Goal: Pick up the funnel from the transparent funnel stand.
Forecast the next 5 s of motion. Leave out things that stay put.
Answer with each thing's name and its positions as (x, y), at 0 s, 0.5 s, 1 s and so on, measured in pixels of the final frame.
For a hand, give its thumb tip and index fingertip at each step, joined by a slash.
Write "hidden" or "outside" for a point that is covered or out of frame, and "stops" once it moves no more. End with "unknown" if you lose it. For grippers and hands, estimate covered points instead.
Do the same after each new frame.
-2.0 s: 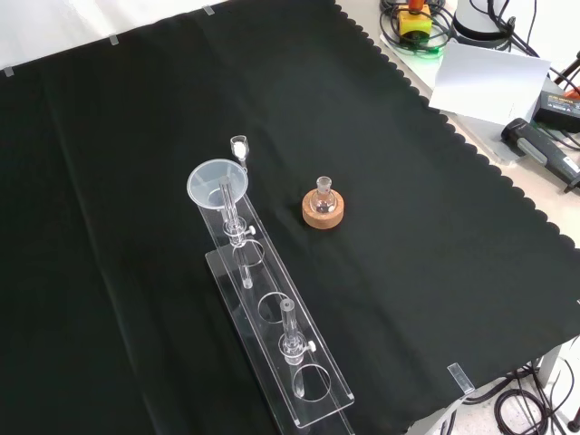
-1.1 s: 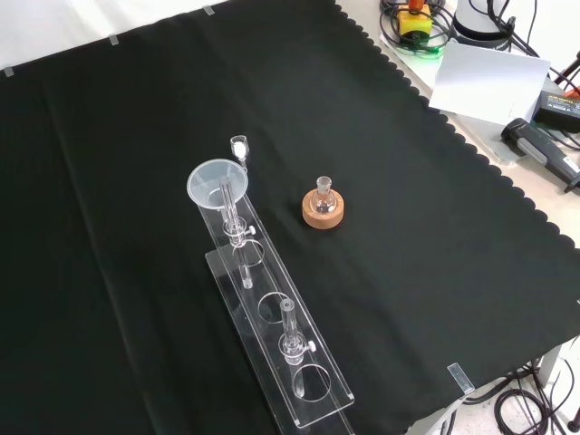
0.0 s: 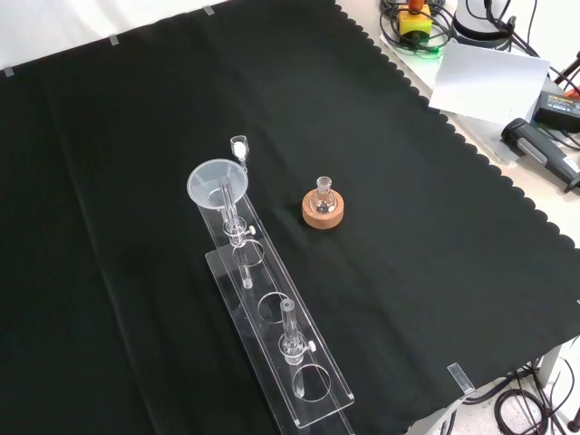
white five-fingered robot hand: outside (324, 36)/(210, 13) (311, 74)/(195, 49) (295, 113)/(180, 95) (278, 147)/(164, 130) (267, 168)/(156, 153) (263, 170)/(155, 158) (262, 170)/(156, 167) (266, 174)/(163, 176) (269, 178)/(170, 184) (270, 184)/(170, 190)

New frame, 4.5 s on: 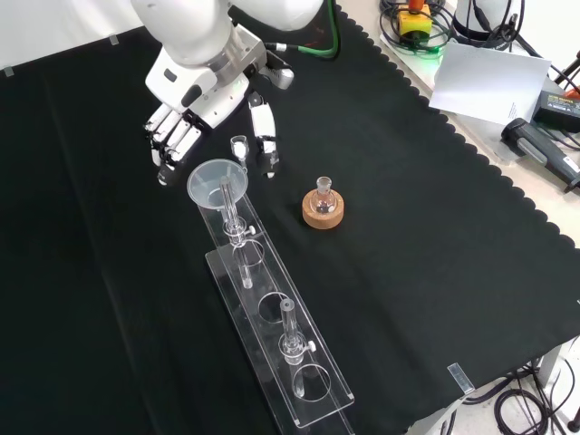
white five-fingered robot hand: (269, 178)/(170, 184) (270, 184)/(170, 190) (271, 190)/(170, 196) (268, 192)/(172, 197) (262, 193)/(174, 195) (256, 193)/(177, 193) (252, 187)/(177, 188) (248, 183)/(178, 184) (246, 183)/(176, 184) (246, 182)/(168, 184) (252, 191)/(155, 193)

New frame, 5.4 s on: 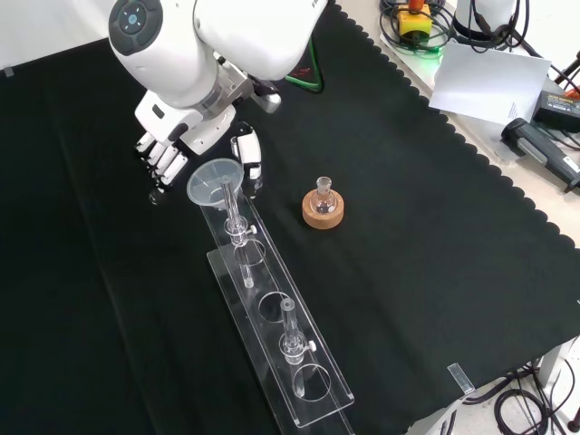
translucent plastic funnel: (217, 186) (215, 187) (212, 188) (208, 188) (205, 188) (206, 188) (209, 188) (209, 184) (208, 177) (204, 165) (202, 148)
white five-fingered robot hand: (251, 197)/(155, 201) (248, 199)/(169, 198) (242, 189)/(171, 189) (238, 184)/(165, 185) (233, 187)/(160, 190) (236, 191)/(157, 195) (242, 194)/(158, 201) (239, 191)/(165, 197) (236, 186)/(165, 188) (231, 176)/(158, 173) (228, 162)/(153, 155)

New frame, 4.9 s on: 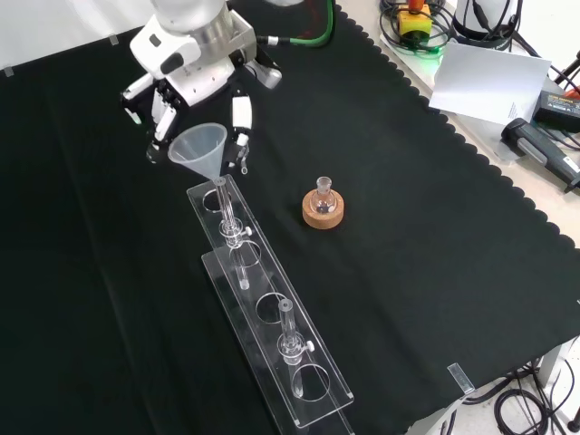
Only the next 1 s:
translucent plastic funnel: (202, 152) (200, 130) (202, 113)
white five-fingered robot hand: (228, 167)/(154, 160) (227, 145)/(150, 135) (229, 128)/(150, 117)

